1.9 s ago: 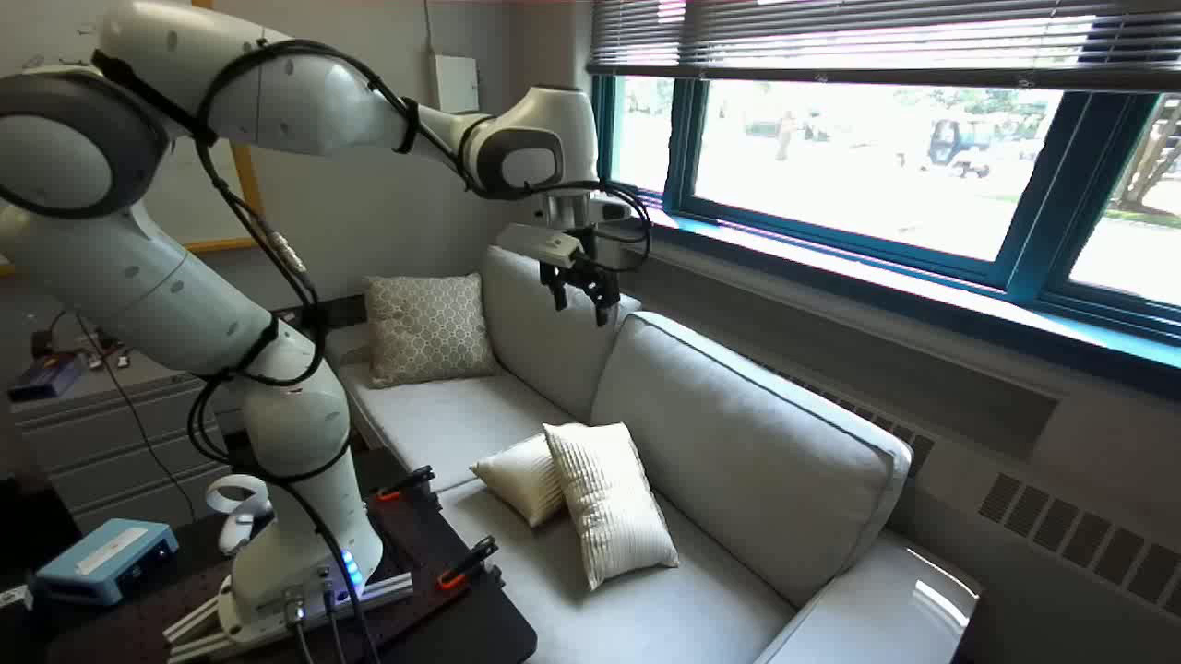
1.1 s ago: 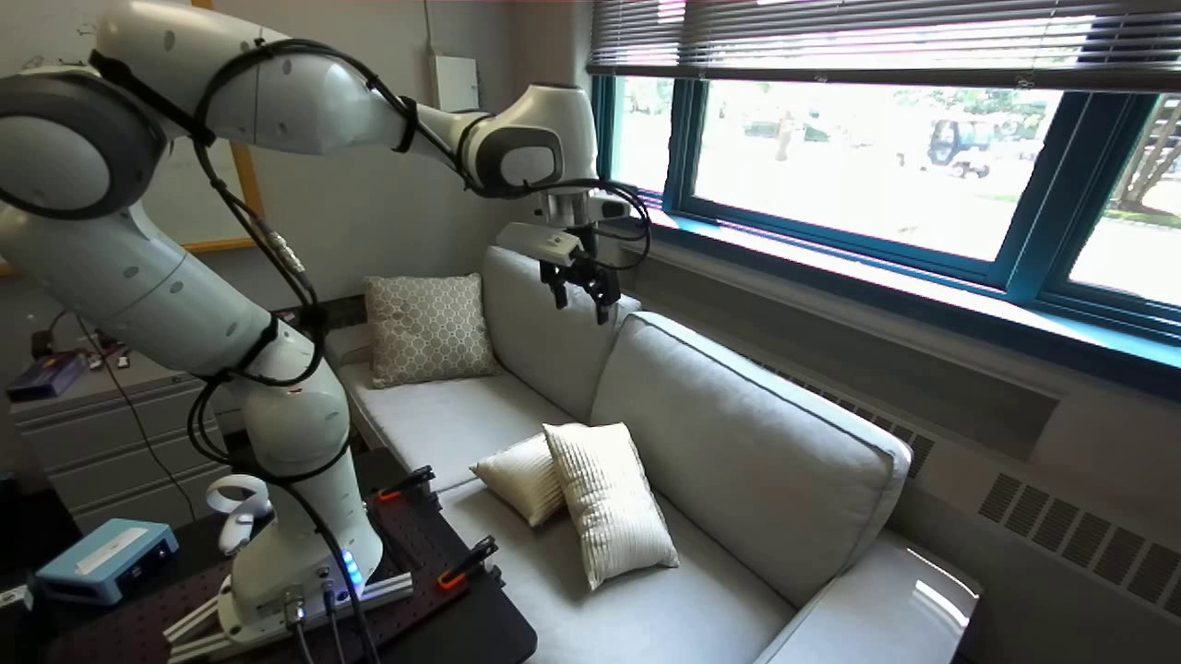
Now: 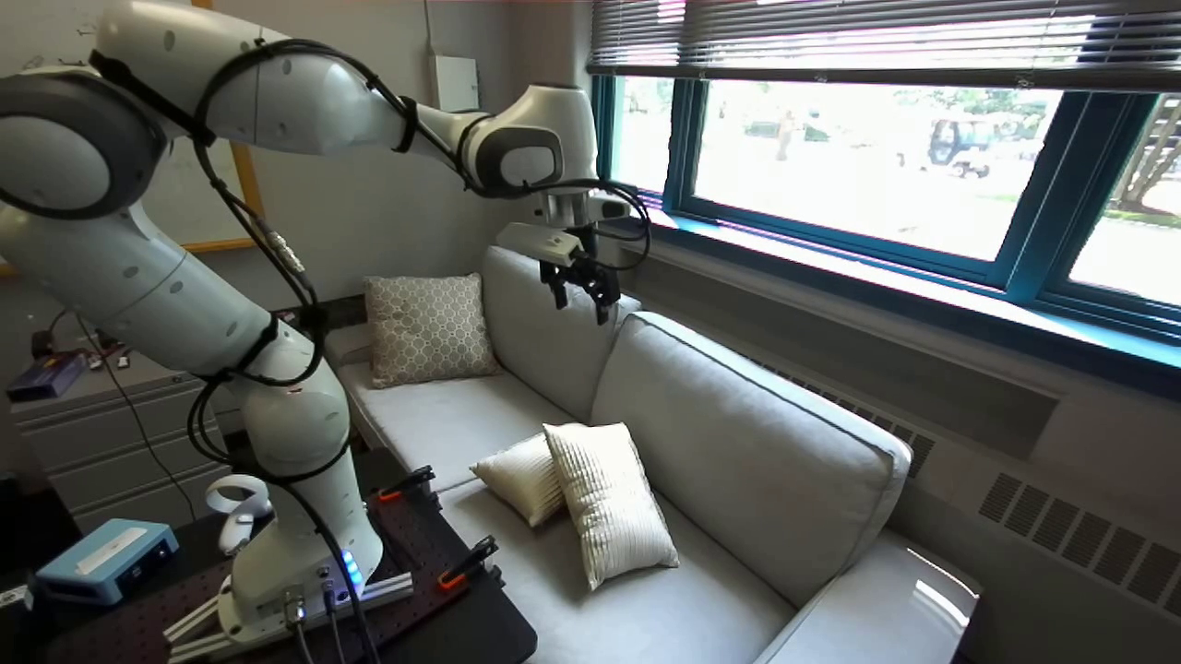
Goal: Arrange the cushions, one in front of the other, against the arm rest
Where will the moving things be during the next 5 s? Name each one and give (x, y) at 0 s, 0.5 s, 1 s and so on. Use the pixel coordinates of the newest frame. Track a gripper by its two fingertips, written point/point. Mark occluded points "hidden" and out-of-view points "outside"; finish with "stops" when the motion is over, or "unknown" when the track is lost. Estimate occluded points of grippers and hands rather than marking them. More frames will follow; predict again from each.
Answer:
gripper: (603, 323)/(565, 309) (616, 336)/(580, 320) (620, 350)/(594, 326) (611, 362)/(586, 341) (618, 362)/(593, 341) (617, 378)/(595, 356) (599, 400)/(582, 377) (575, 423)/(562, 403) (541, 444)/(524, 430) (562, 453)/(542, 444) (581, 426)/(564, 415)

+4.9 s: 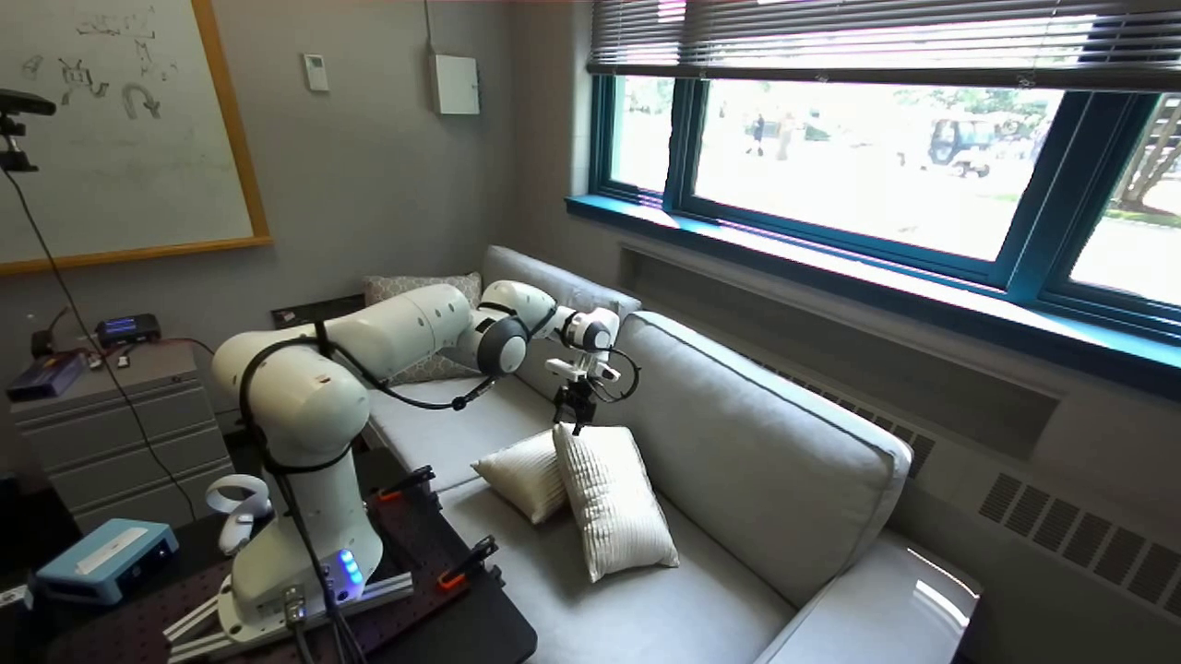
cream ribbed cushion: (613, 500) (609, 502) (609, 502) (604, 505) (604, 506) (616, 498) (648, 477) (670, 473) (687, 489) (717, 522) (769, 570)
gripper: (576, 433)/(558, 421) (586, 421)/(570, 409) (594, 440)/(578, 429) (581, 455)/(565, 446) (578, 460)/(570, 455) (592, 445)/(591, 444) (653, 418)/(652, 416) (697, 425)/(697, 422) (724, 445)/(725, 442) (743, 514)/(745, 511) (774, 560)/(777, 556)

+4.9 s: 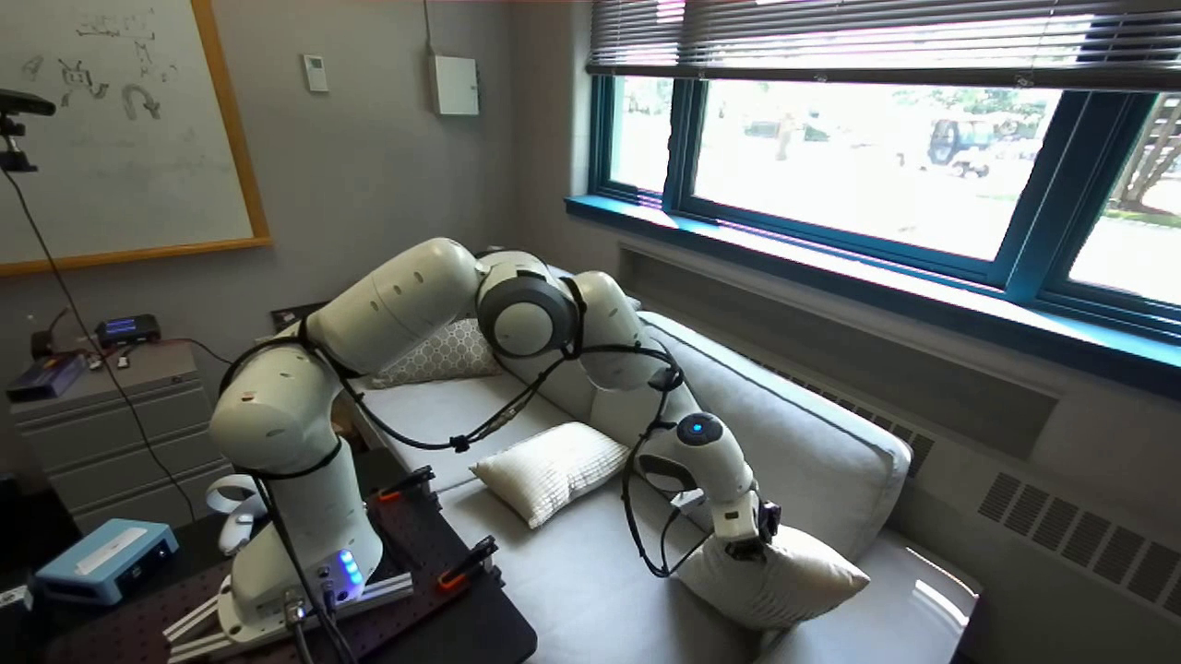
cream ribbed cushion: (768, 574) (778, 549) (792, 533) (807, 516) (821, 500) (809, 477) (799, 461) (796, 463) (796, 473) (742, 495) (701, 518)
gripper: (767, 562)/(770, 558) (781, 505)/(783, 501) (790, 450)/(791, 447) (817, 462)/(818, 458) (815, 434)/(815, 431) (803, 389)/(803, 386) (780, 398)/(780, 395) (776, 397)/(775, 393) (767, 412)/(766, 408) (720, 441)/(720, 437) (646, 493)/(647, 489)

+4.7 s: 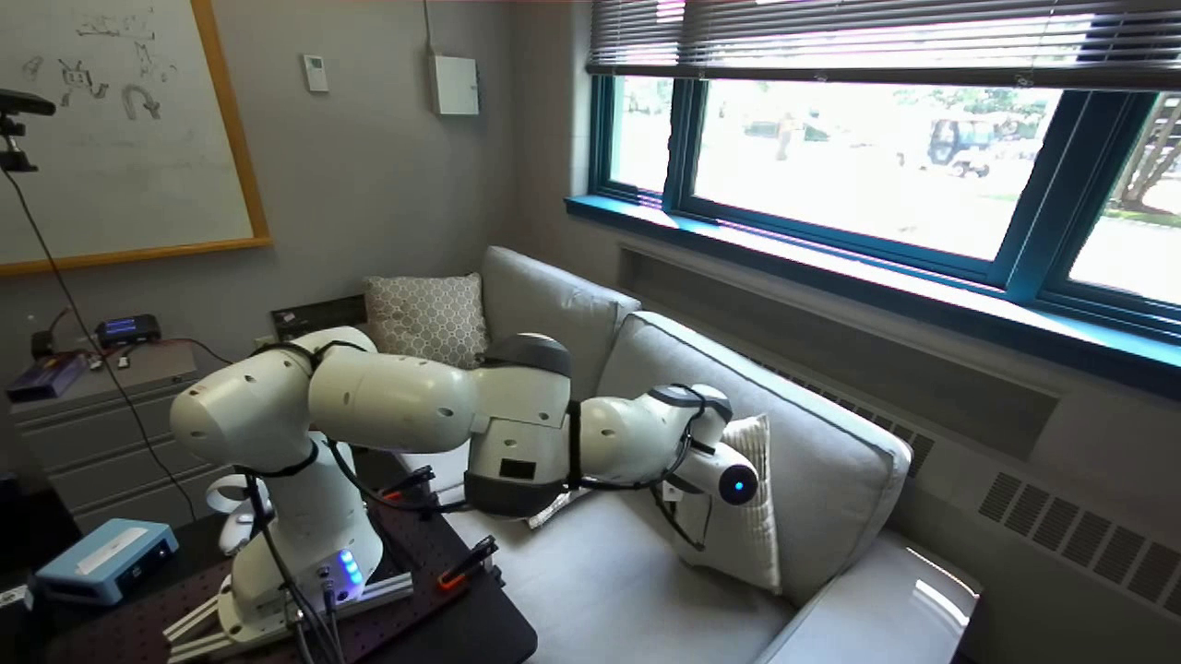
cream ribbed cushion: (718, 504) (693, 526) (668, 548) (646, 568) (639, 576) (633, 583) stops
gripper: (693, 453)/(693, 449) (638, 513)/(639, 509) (656, 554)/(658, 549) (607, 573)/(609, 569) (576, 542)/(583, 520) (581, 477)/(580, 445) (580, 482)/(579, 450) (593, 467)/(591, 438) (632, 439)/(625, 414) (621, 448)/(612, 427) (626, 466)/(614, 447)

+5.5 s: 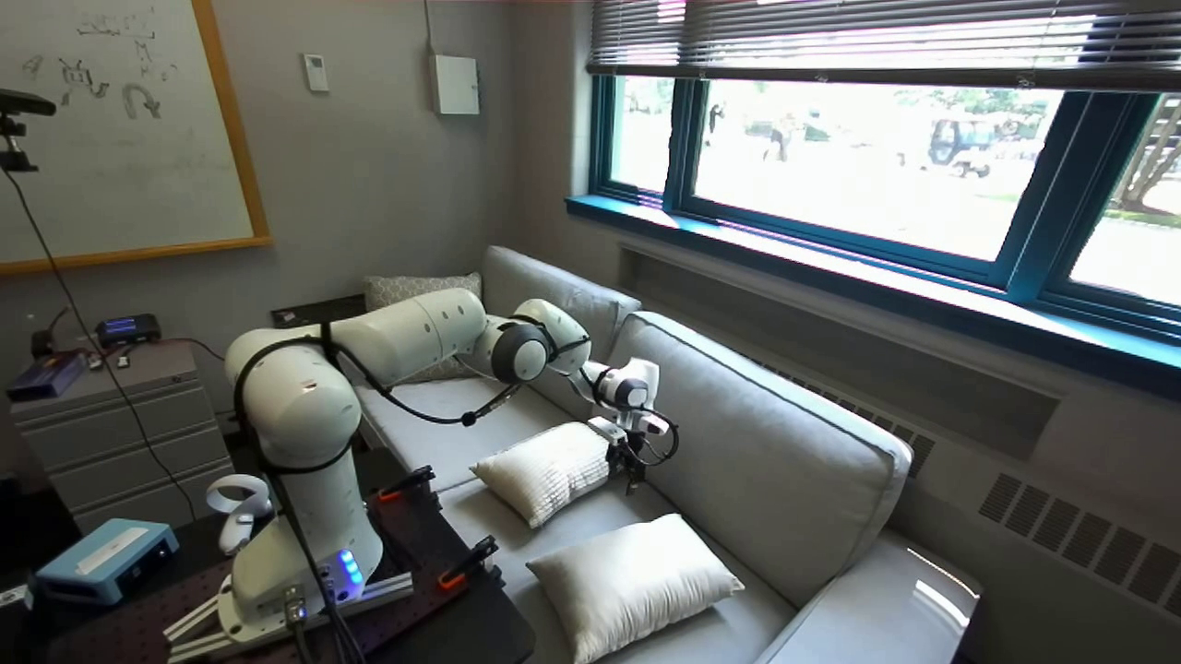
cream ribbed cushion: (631, 583) (631, 583) (631, 583) (631, 583) (633, 585) (636, 589) (647, 601) (670, 622) (696, 649) (704, 655) (708, 652)
gripper: (630, 494)/(613, 480) (651, 513)/(632, 504) (653, 512)/(635, 502) (650, 519)/(632, 508) (626, 547)/(610, 535) (628, 554)/(621, 549) (642, 565)/(642, 565) (684, 618)/(684, 617) outside outside outside

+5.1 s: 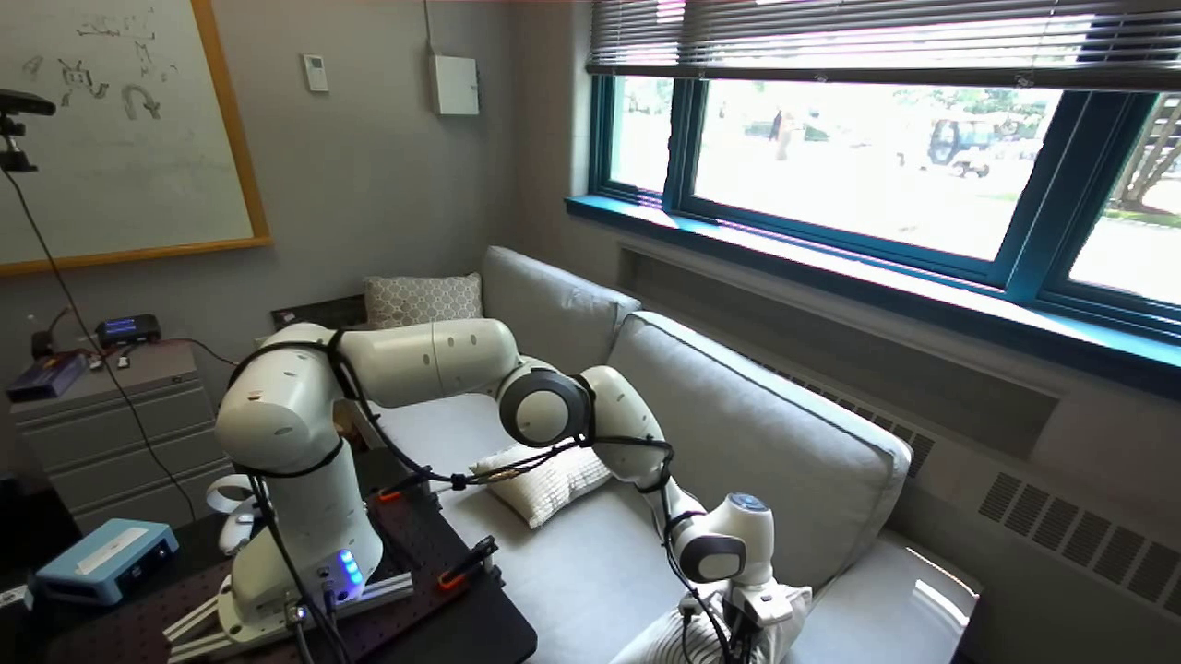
gripper: outside outside/(772, 644) (772, 644)/(778, 603) (758, 575)/(756, 536) (714, 498)/(704, 466) (717, 505)/(708, 473) (722, 514)/(713, 481) (724, 505)/(716, 472) (678, 455)/(668, 428) (655, 446)/(641, 423) (658, 452)/(644, 428)

